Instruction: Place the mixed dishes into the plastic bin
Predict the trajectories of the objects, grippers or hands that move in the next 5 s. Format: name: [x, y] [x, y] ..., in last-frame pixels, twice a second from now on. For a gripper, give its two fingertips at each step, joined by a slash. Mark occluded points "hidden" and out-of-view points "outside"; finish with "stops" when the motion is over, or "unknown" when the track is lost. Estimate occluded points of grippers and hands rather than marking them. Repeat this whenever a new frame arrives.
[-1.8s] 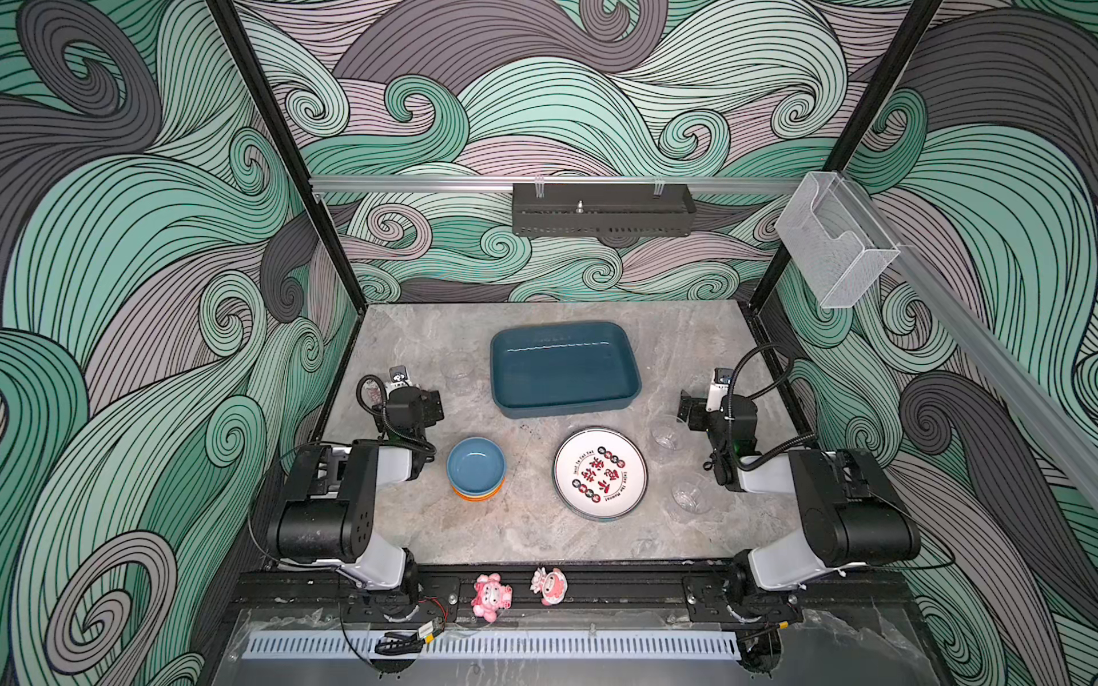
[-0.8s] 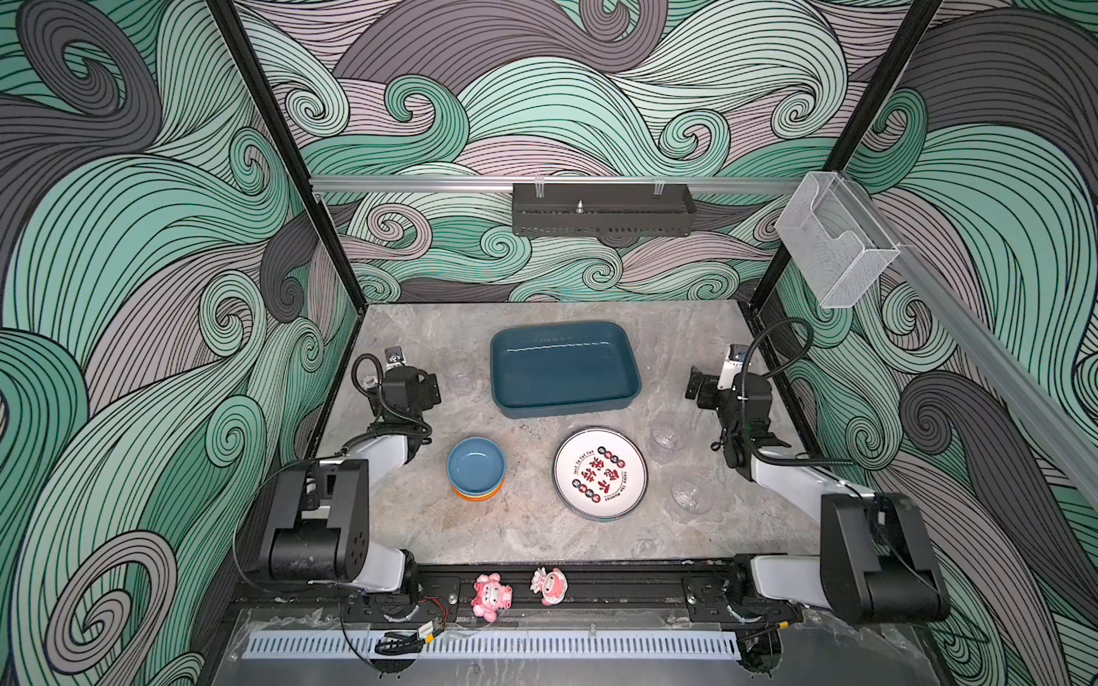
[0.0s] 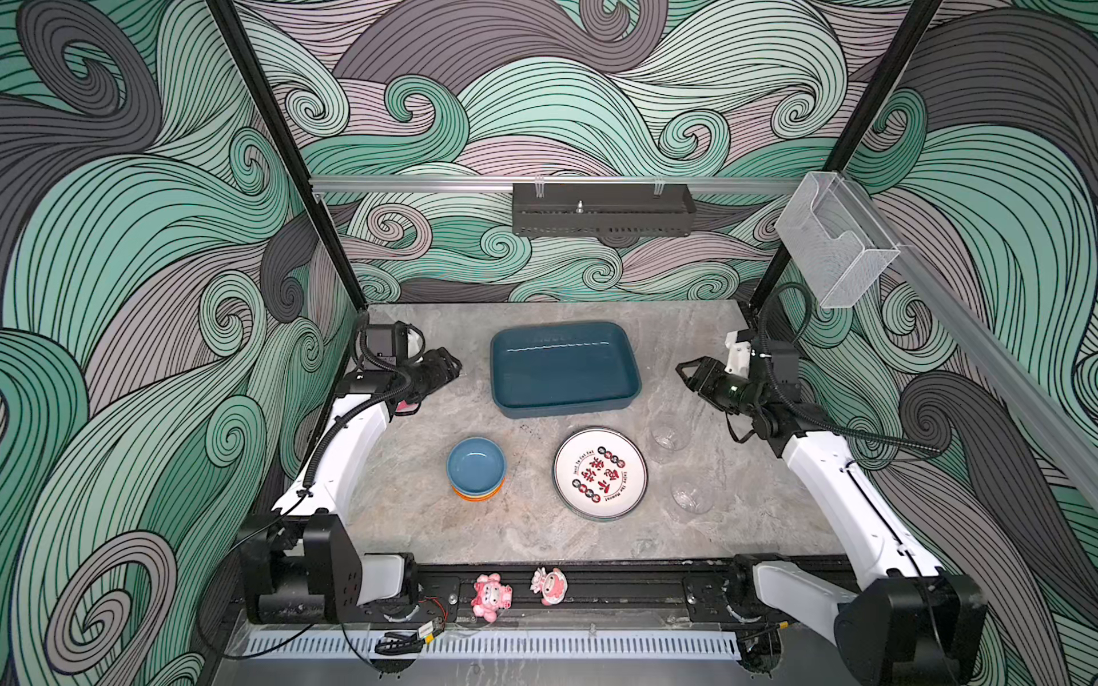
robot's left gripper: [438, 379]/[461, 365] [509, 432]/[532, 424] [527, 464]/[552, 457] [530, 470]/[555, 463] [534, 470]/[558, 464] [537, 471]/[559, 466] [539, 473]/[559, 468] [544, 472]/[557, 469] [550, 472]/[553, 472] [554, 466]/[556, 466] [552, 455]/[553, 455]
robot's right gripper: [677, 368]/[692, 379] [631, 424]/[642, 428] [627, 446]/[640, 448] [631, 449]/[644, 451] [629, 451]/[644, 453] [631, 454]/[642, 456] [631, 455]/[638, 457] [629, 460]/[632, 460] [630, 461]/[632, 461] [627, 459]/[632, 460] [625, 439]/[639, 442]

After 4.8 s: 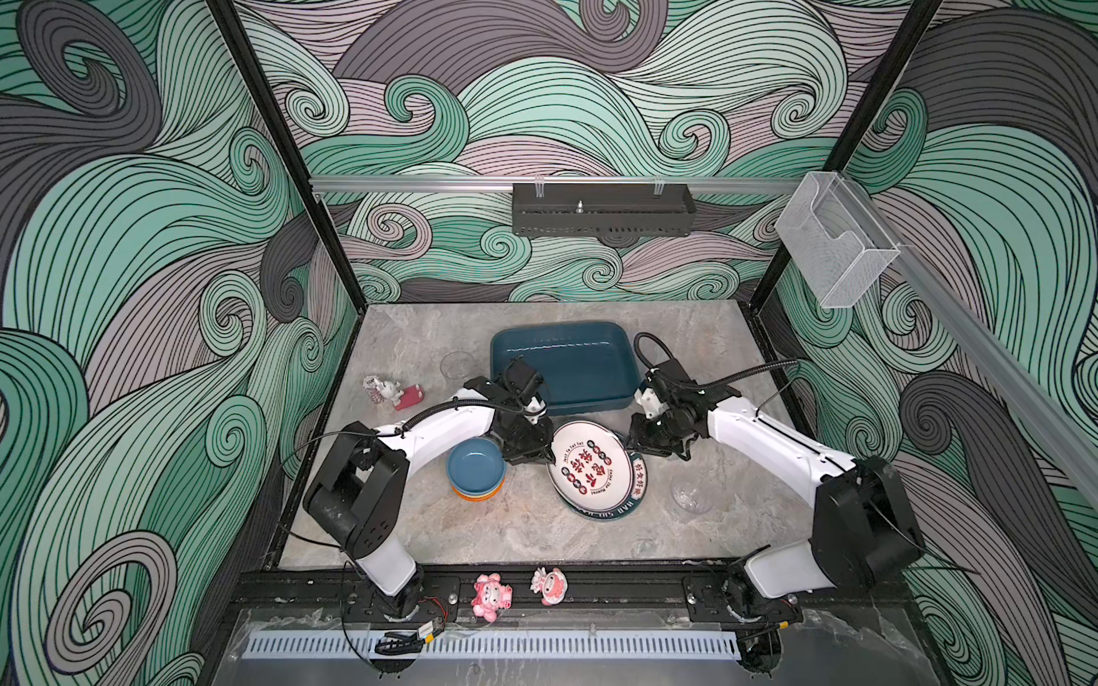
white plate with red characters: [588, 466] [588, 439] [587, 416] [588, 403] [583, 391] [563, 362] [540, 361] [538, 364] stops
robot's left gripper: [552, 462]/[554, 462] [548, 440]/[548, 440] [545, 424]/[546, 423] [547, 415]/[548, 415] [520, 407]/[531, 398] [482, 419]/[500, 406] [474, 426]/[493, 412] [472, 431]/[491, 416] stops
robot's right gripper: [625, 448]/[636, 450] [628, 429]/[645, 434] [619, 413]/[632, 420] [617, 398]/[617, 399] [612, 385]/[613, 386] [588, 359]/[589, 360] [565, 356]/[566, 357] [561, 359]/[561, 360] [556, 358]/[562, 363] [569, 360]/[579, 368] [590, 346]/[602, 352]

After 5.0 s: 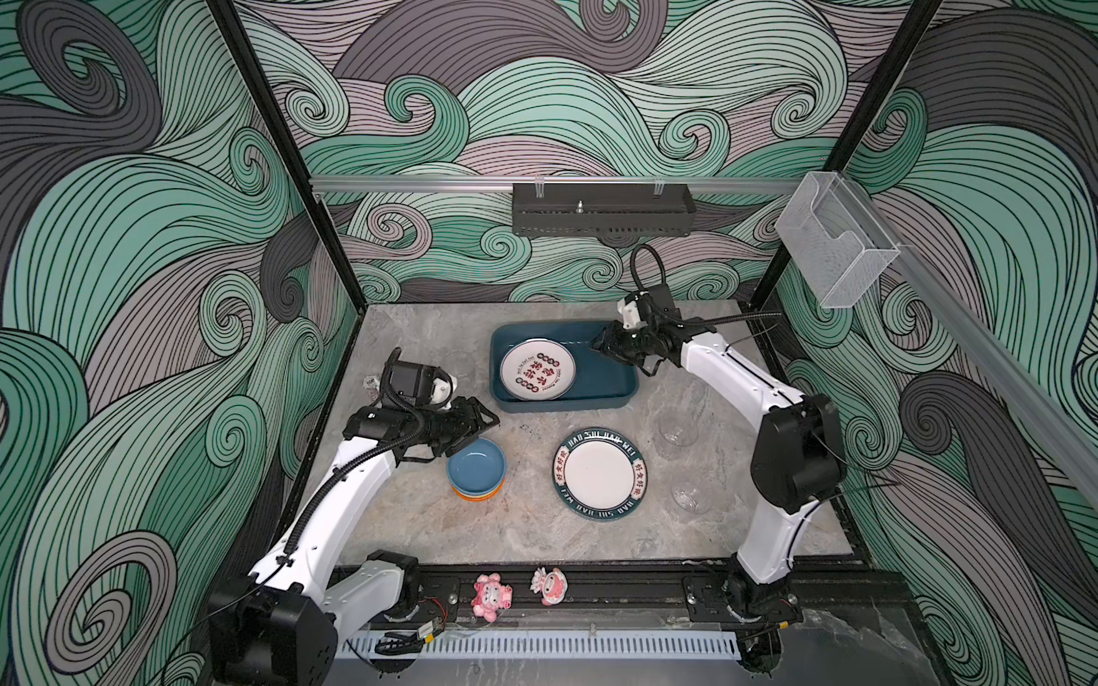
robot's left gripper: [478, 435]/[497, 420] [508, 441]/[525, 432] [532, 455]/[552, 450] [537, 471]/[559, 468] [540, 475]/[561, 471] stops
robot's right gripper: [590, 346]/[602, 352] [619, 407]/[634, 410] [638, 439]/[654, 441] [635, 452]/[652, 452] [633, 460]/[650, 460] [631, 464]/[648, 463] [631, 465]/[644, 465] [634, 466]/[640, 466] [634, 467]/[636, 466] [631, 466]/[633, 466] [625, 467]/[629, 467]

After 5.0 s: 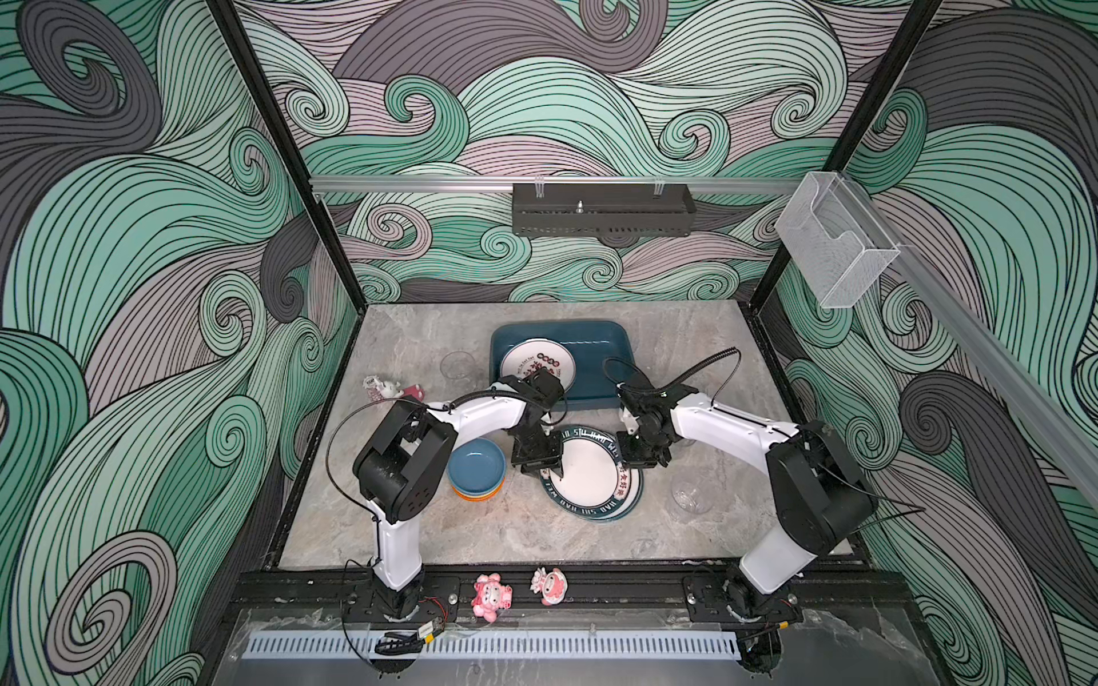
plate with dark green lettered rim: [587, 472] [587, 470] [588, 468] [587, 465] [578, 448] [573, 415] [578, 405] [582, 396] [581, 391] [580, 367] [568, 355]
robot's left gripper: [545, 480]/[562, 477] [549, 476]/[559, 474] [556, 473]/[560, 472] [558, 467]/[560, 466] [549, 451]/[550, 451] [544, 427]/[545, 426] [552, 417]/[553, 416] [552, 412]/[554, 411] [533, 406]/[543, 397] [490, 415]/[510, 399] [479, 424]/[503, 408]
robot's right gripper: [625, 467]/[629, 467] [625, 468]/[626, 468] [625, 470]/[628, 470] [624, 457]/[631, 457] [627, 436]/[640, 437] [620, 417]/[634, 423] [610, 401]/[616, 408] [612, 392]/[612, 393] [614, 389]/[614, 389] [610, 366]/[610, 367] [596, 353]/[597, 354]

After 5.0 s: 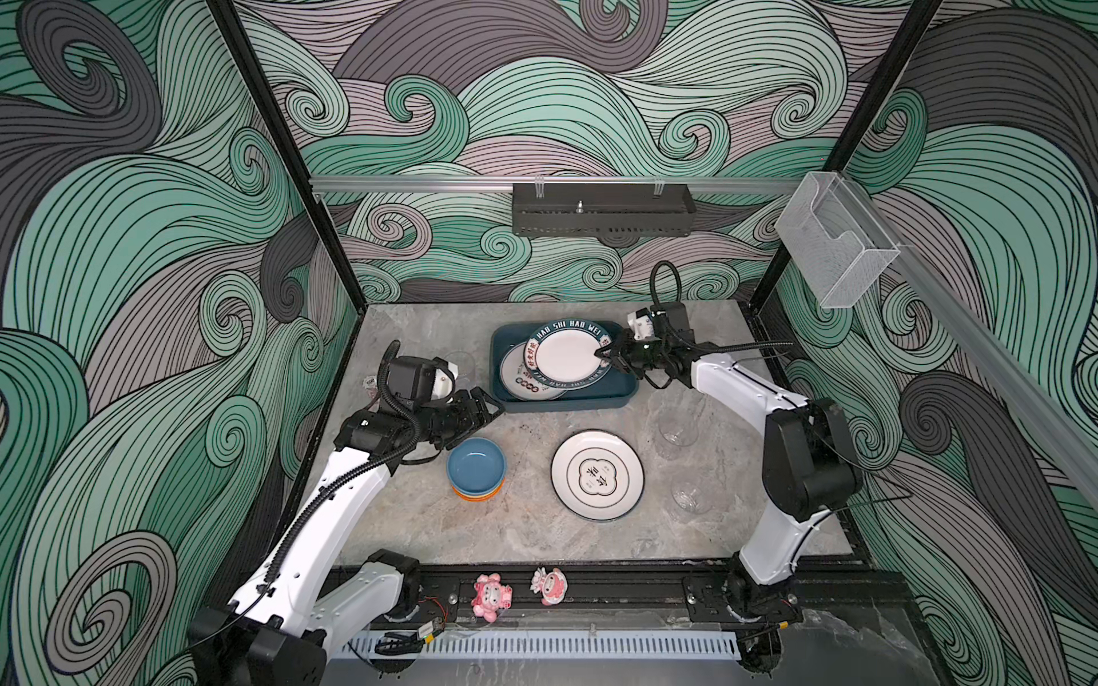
plate with dark green lettered rim: [568, 355] [547, 362] stops
robot's right gripper: [596, 353]/[597, 354] [575, 358]/[576, 359] [570, 356]/[571, 357] [565, 363]/[566, 363] [565, 363]/[566, 364] [564, 363]/[567, 365] [569, 368]/[573, 371] [571, 368]/[578, 372] [578, 363]/[585, 366] [577, 365]/[588, 370] [593, 373]/[604, 376]

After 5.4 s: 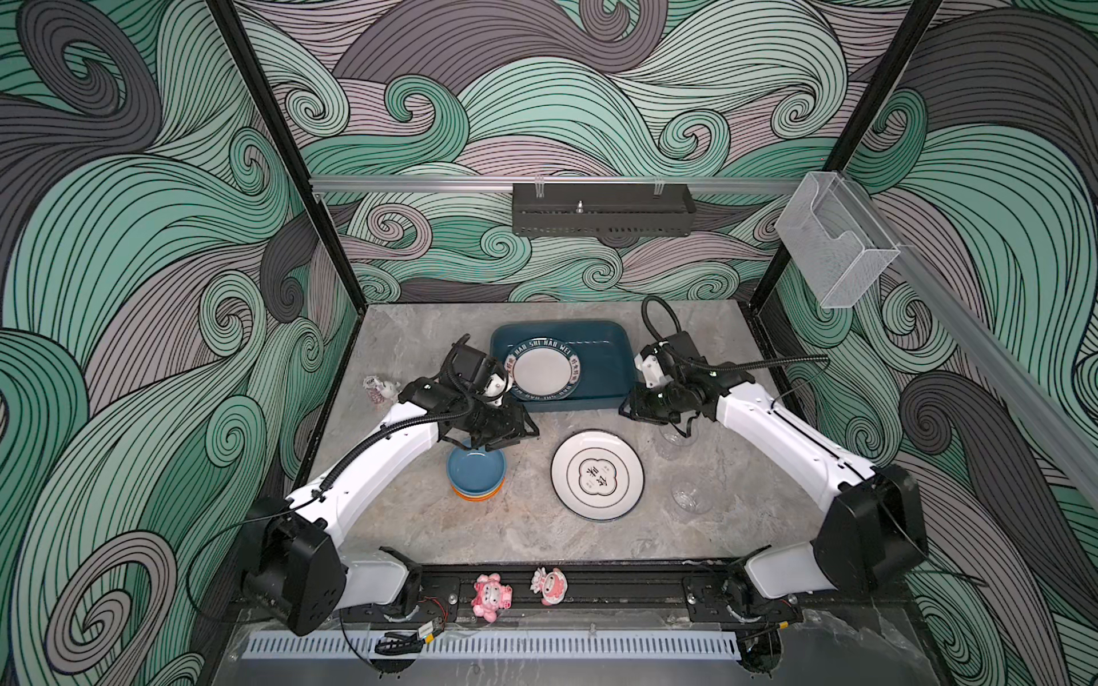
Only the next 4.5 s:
robot's left gripper: [521, 440]/[538, 433] [535, 456]/[557, 452] [538, 470]/[562, 467] [542, 476]/[564, 473] [546, 477]/[564, 474] stops
robot's right gripper: [620, 412]/[631, 414] [637, 450]/[650, 451] [636, 462]/[651, 462] [634, 467]/[649, 467] [634, 470]/[645, 470] stops

